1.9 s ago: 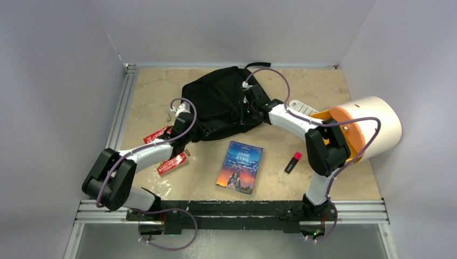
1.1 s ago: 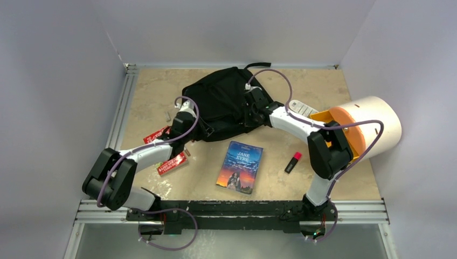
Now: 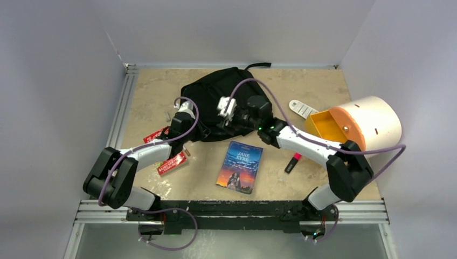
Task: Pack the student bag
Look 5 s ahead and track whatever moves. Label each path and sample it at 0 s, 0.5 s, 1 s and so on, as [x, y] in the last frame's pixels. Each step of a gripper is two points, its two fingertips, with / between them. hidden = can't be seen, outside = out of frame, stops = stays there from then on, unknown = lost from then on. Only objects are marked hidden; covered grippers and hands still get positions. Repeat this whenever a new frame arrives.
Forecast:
robot's left gripper: [209, 131]/[210, 130] [209, 132]/[210, 132] [210, 132]/[210, 132] [210, 132]/[210, 132] [208, 130]/[209, 130] [208, 131]/[210, 131] [206, 129]/[214, 127] [199, 127]/[211, 125] [204, 151]/[216, 151] [214, 165]/[225, 166] [221, 171]/[229, 171]
robot's right gripper: [218, 124]/[222, 109] [215, 130]/[216, 117] [213, 119]/[213, 118] [222, 104]/[222, 104] [244, 95]/[244, 95] [250, 104]/[250, 104] [252, 107]/[258, 109] [261, 94]/[275, 99] [263, 126]/[280, 133] [254, 156]/[269, 165] [250, 166]/[262, 173]

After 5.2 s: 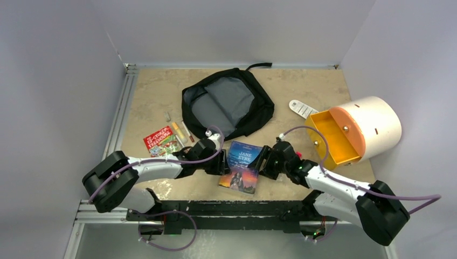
robot's right gripper: [248, 166]/[259, 172] [255, 168]/[256, 169] [255, 168]/[257, 169] [254, 169]/[255, 170] [255, 173]/[256, 175] [254, 172]/[255, 174] [255, 172]/[256, 174] [255, 167]/[256, 169] [257, 169]/[257, 171] [257, 159]/[266, 169] [254, 150]/[269, 158]

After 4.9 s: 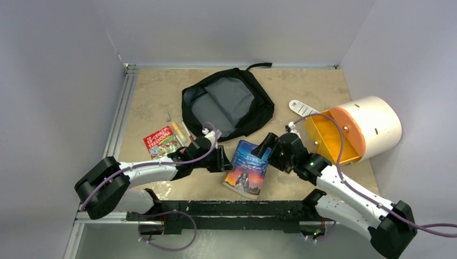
blue Jane Eyre book: [247, 169] [248, 163] [249, 161] [251, 164] [251, 164] [247, 158] stops
robot's left gripper: [230, 168]/[234, 168] [234, 152]/[238, 154] [236, 149]/[240, 151] [240, 153]/[243, 155] [240, 152]/[243, 155] [239, 146]/[243, 149] [243, 153]/[246, 157] [246, 156]/[250, 163] [248, 155]/[257, 166] [249, 160]/[261, 169] [251, 164]/[255, 168]
robot's right gripper: [252, 152]/[267, 160] [255, 140]/[272, 148] [243, 137]/[261, 145] [241, 133]/[260, 141] [250, 135]/[270, 142] [246, 132]/[264, 140] [245, 140]/[263, 148] [252, 142]/[256, 144] [255, 147]/[259, 149] stops

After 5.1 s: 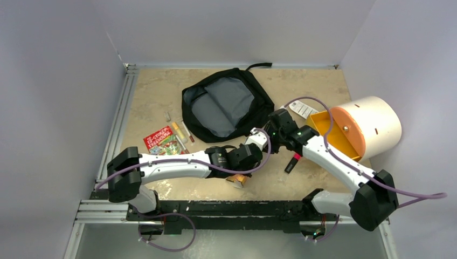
blue Jane Eyre book: [246, 160] [241, 154] [237, 146] [236, 140] [238, 132] [247, 130] [259, 133] [270, 120] [281, 107] [288, 97] [287, 98]
robot's left gripper: [250, 164]/[253, 166] [225, 162]/[229, 165] [223, 147]/[227, 152] [222, 144]/[226, 149] [219, 132]/[223, 138] [226, 136]/[229, 144] [234, 140]/[236, 148] [232, 132]/[235, 140] [207, 114]/[220, 136] [237, 119]/[248, 142] [237, 111]/[248, 135]
robot's right gripper: [253, 146]/[257, 148] [251, 129]/[263, 138] [262, 123]/[274, 124] [257, 125]/[271, 114] [255, 136]/[267, 113] [246, 145]/[253, 117] [246, 153]/[245, 128] [242, 147]/[240, 140] [259, 135]/[259, 128] [263, 118]/[262, 112] [264, 122]/[262, 116]

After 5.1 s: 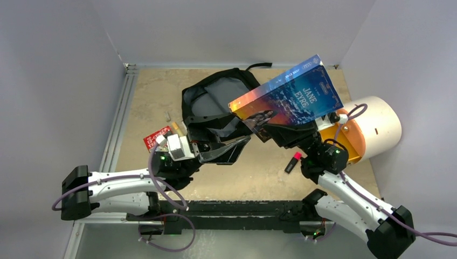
blue Jane Eyre book: [287, 98] [287, 110] [284, 110] [283, 108] [261, 99] [226, 108] [205, 116] [192, 110] [179, 103] [184, 104] [189, 105]
robot's left gripper: [237, 111]/[248, 135] [244, 112]/[254, 134] [255, 112]/[262, 129] [264, 117]/[268, 126] [252, 112]/[255, 118] [212, 113]/[217, 114] [195, 109]/[201, 110] [172, 99]/[177, 98] [169, 102]/[175, 100] [170, 101]/[176, 100] [178, 102]/[183, 100]
robot's right gripper: [265, 123]/[263, 117] [268, 135]/[266, 127] [263, 134]/[260, 127] [262, 134]/[260, 127] [263, 140]/[260, 121] [244, 109]/[255, 105] [231, 107]/[244, 103] [215, 107]/[229, 98] [221, 115]/[233, 104] [230, 109]/[233, 107] [229, 103]/[229, 103]

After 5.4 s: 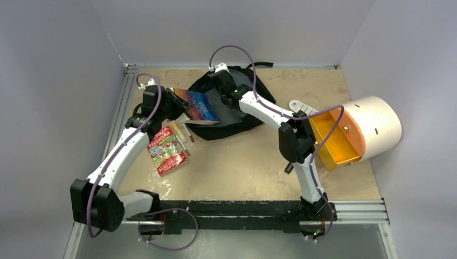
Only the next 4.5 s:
blue Jane Eyre book: [194, 107] [201, 101] [208, 95] [217, 97] [225, 95] [229, 96] stops
robot's left gripper: [186, 107]/[190, 103] [192, 103]/[194, 99] [200, 95]/[202, 91] [209, 100]/[211, 96] [223, 95]/[225, 92] [225, 97]/[229, 90] [213, 105]/[223, 96] [193, 107]/[205, 98] [166, 135]/[181, 126] [162, 152]/[180, 141]
robot's right gripper: [231, 94]/[231, 94] [229, 93]/[229, 93] [228, 91]/[228, 91] [227, 90]/[227, 90] [225, 92]/[225, 92] [226, 94]/[226, 94] [226, 95]/[226, 95] [227, 95]/[227, 95] [225, 97]/[233, 95] [221, 110]/[232, 109]

